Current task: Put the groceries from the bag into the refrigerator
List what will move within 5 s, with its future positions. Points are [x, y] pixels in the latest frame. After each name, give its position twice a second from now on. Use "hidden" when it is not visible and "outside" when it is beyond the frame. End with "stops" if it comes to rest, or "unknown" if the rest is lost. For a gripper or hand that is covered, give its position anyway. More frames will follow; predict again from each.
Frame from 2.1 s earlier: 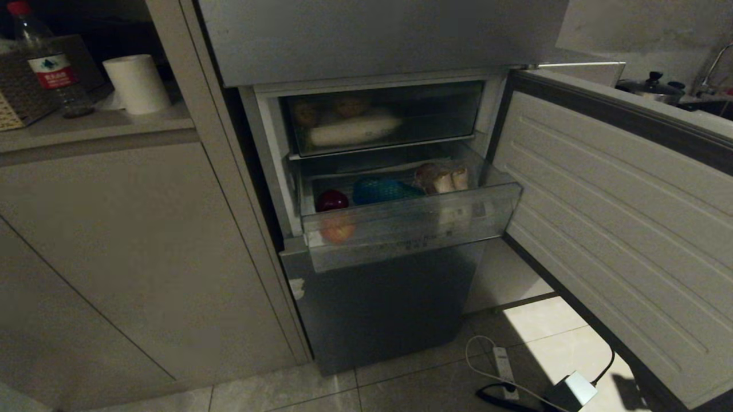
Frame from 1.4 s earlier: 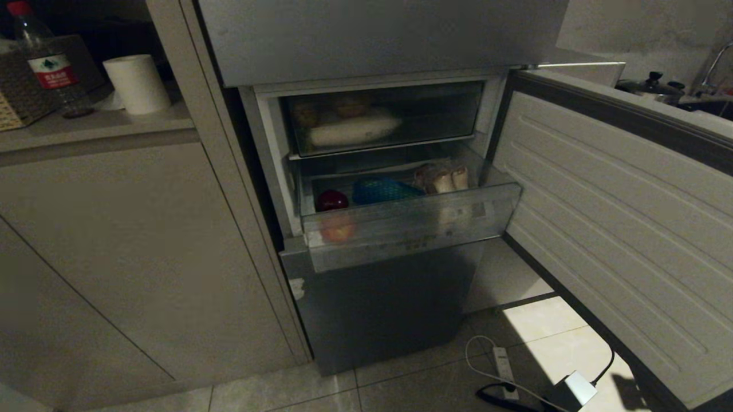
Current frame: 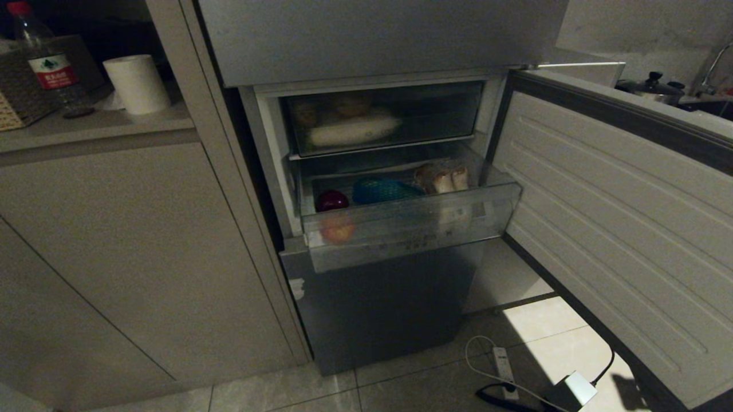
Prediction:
yellow bell pepper: hidden hidden hidden hidden hidden hidden hidden hidden [649, 8] [549, 58] [452, 122]
robot's right gripper: outside outside outside outside outside outside outside outside outside [554, 63] [441, 108]

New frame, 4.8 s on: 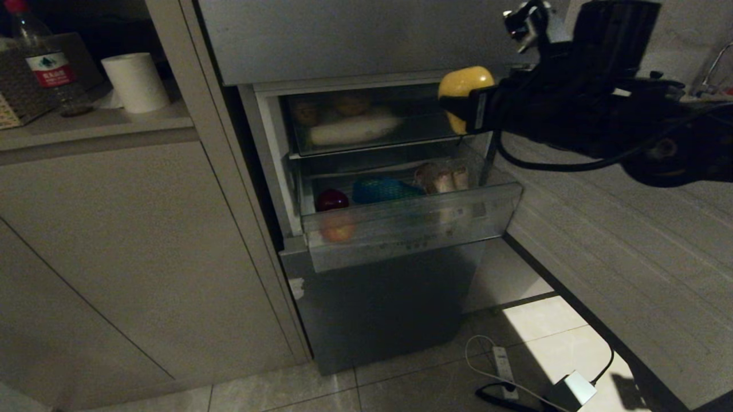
yellow bell pepper: [466, 98] [431, 156] [396, 214] stops
robot's right gripper: [478, 91] [416, 132] [408, 145] [432, 116] [692, 63] outside stops

